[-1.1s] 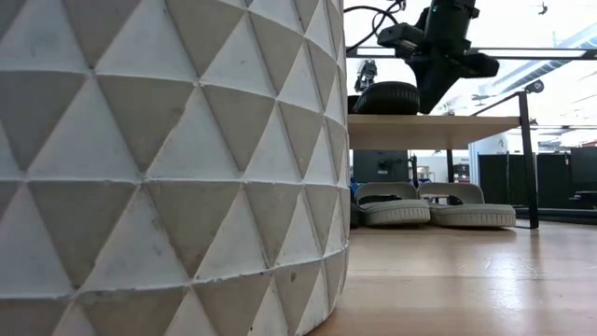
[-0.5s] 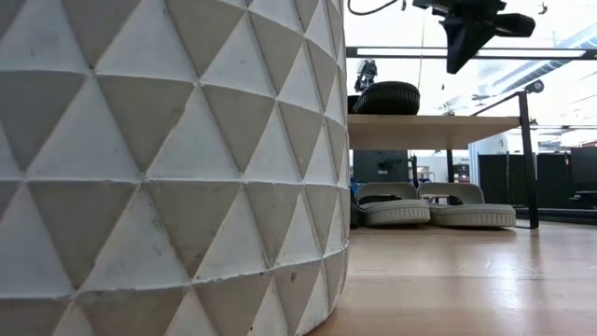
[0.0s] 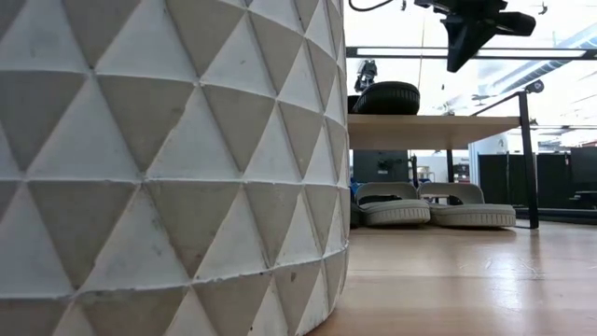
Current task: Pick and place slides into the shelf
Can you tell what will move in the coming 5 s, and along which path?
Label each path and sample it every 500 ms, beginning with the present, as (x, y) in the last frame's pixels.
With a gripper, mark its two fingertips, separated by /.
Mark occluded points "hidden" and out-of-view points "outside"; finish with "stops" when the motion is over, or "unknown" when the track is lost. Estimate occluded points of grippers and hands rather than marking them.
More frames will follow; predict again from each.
robot's left gripper: (274, 108)/(274, 108) (276, 108)/(276, 108) (287, 111)/(287, 111) (276, 94)/(276, 94) outside outside outside outside (147, 9)/(147, 9) (150, 23)/(150, 23) (151, 42)/(151, 42)
robot's right gripper: (451, 71)/(451, 71) (450, 72)/(450, 72) (450, 72)/(450, 72) (453, 74)/(453, 74) (434, 23)/(434, 23) outside outside outside outside (484, 6)/(484, 6) (490, 16)/(490, 16)

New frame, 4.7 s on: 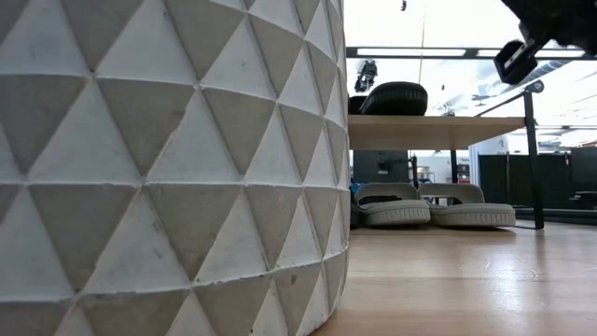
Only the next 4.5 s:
robot's left gripper: (147, 21)/(147, 21) (153, 74)/(153, 74) (157, 96)/(157, 96) (160, 90)/(160, 90) stops
robot's right gripper: outside (488, 27)/(488, 27) (487, 36)/(487, 36) (493, 7)/(493, 7) stops

